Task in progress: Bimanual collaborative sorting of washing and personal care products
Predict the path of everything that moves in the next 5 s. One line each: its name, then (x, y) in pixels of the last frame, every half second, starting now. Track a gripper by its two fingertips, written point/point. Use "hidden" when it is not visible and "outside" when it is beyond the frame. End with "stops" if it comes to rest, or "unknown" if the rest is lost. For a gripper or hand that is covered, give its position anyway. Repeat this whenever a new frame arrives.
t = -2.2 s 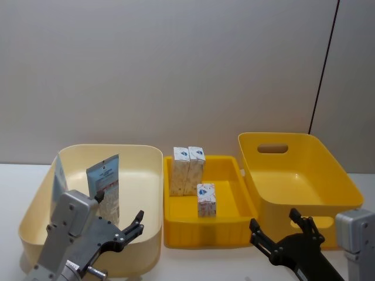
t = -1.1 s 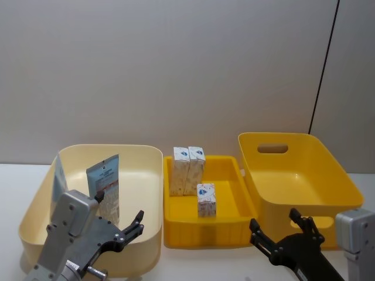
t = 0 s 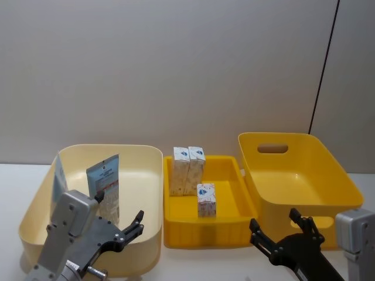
small white patterned carton: (206, 205) (206, 205) (206, 205) (206, 205) (206, 205) (206, 205) (206, 205) (206, 205) (206, 205) (206, 205) (211, 196)
robot's right gripper: (252, 221)/(291, 210) (252, 221)/(291, 210) (229, 207)/(267, 194) (207, 192)/(244, 178) (207, 189)/(244, 180) (196, 192)/(232, 186) (188, 197)/(223, 189) (186, 200)/(221, 190) (189, 199)/(216, 191) (196, 197)/(209, 193) (198, 191)/(212, 187)

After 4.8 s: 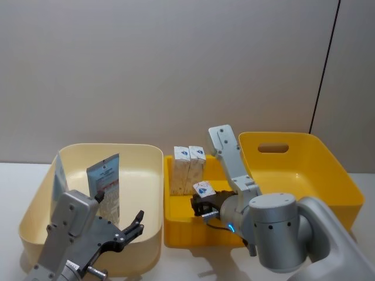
small white patterned carton: (207, 205) (218, 181) (258, 140) (295, 136) (287, 157) (269, 182) (263, 188) stops
robot's left gripper: (102, 192)/(140, 211) (102, 192)/(140, 211) (102, 192)/(140, 211) (102, 192)/(140, 211) (102, 192)/(140, 211) (102, 192)/(140, 211) (102, 189)/(140, 209) (105, 158)/(144, 178) (104, 142)/(145, 163) (91, 145)/(131, 165) (85, 148)/(124, 169)
robot's right gripper: (196, 197)/(210, 192) (205, 172)/(219, 167) (245, 123)/(260, 118) (290, 116)/(306, 112) (280, 145)/(294, 142) (262, 154)/(286, 151) (253, 157)/(288, 153) stops

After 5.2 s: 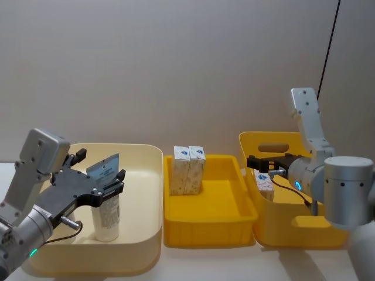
robot's left gripper: (84, 150)/(121, 171) (79, 154)/(116, 175) (81, 159)/(116, 179) (84, 166)/(118, 185) (90, 166)/(123, 185) (97, 164)/(129, 184) (106, 167)/(125, 179) (112, 171)/(118, 176) stops

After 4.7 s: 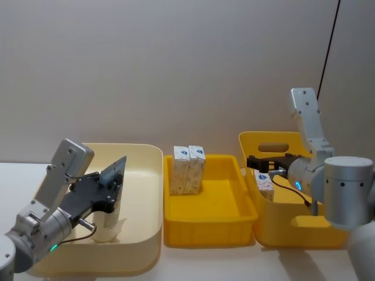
blue and white cleanser tube: (109, 201) (109, 201) (110, 190) (112, 180) (114, 154) (116, 124) (118, 111) (120, 106) (123, 104) (128, 104) (129, 106)
robot's left gripper: (112, 172)/(118, 175) (112, 172)/(118, 175) (112, 171)/(118, 175) (116, 158)/(122, 162) (118, 127)/(125, 132) (117, 89)/(124, 94) (117, 79)/(124, 83) (118, 75)/(125, 78) (123, 73)/(130, 77) (128, 73)/(135, 76) (129, 76)/(136, 79)
robot's right gripper: (252, 158)/(286, 155) (252, 158)/(286, 155) (252, 158)/(286, 155) (252, 158)/(286, 155) (252, 158)/(286, 155) (243, 151)/(277, 144) (225, 141)/(257, 130) (206, 143)/(237, 128) (180, 152)/(209, 132) (147, 156)/(173, 131) (131, 141)/(157, 115)

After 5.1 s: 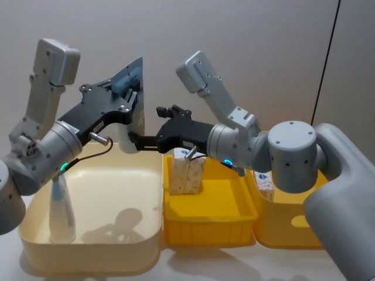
blue and white cleanser tube: (129, 107) (129, 109) (127, 112) (125, 113) (124, 113) (124, 111) (130, 109) (155, 103) (191, 96) (240, 93) (292, 93)
robot's left gripper: (128, 77)/(136, 81) (130, 78)/(137, 81) (130, 78)/(137, 82) (128, 78)/(135, 82) (128, 78)/(135, 82) (125, 76)/(138, 83) (117, 72)/(148, 87) (113, 70)/(151, 89) stops
robot's right gripper: (130, 134)/(157, 109) (114, 133)/(140, 108) (102, 131)/(127, 106) (102, 123)/(121, 105) (102, 121)/(119, 105) (103, 119)/(118, 105) (107, 116)/(120, 104) (134, 108)/(146, 98) (174, 100)/(186, 91) (226, 94)/(239, 85) (277, 98)/(291, 91)

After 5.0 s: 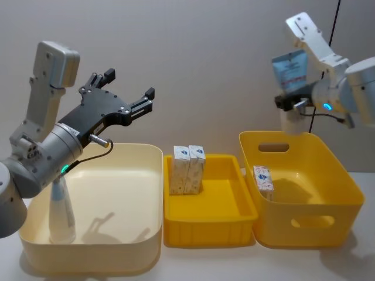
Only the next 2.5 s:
blue and white cleanser tube: (292, 93) (297, 101) (296, 116) (293, 138) (304, 165) (314, 192)
robot's right gripper: (277, 98)/(291, 91) (287, 110)/(300, 104) (280, 114)/(296, 108) (273, 117)/(301, 106) stops

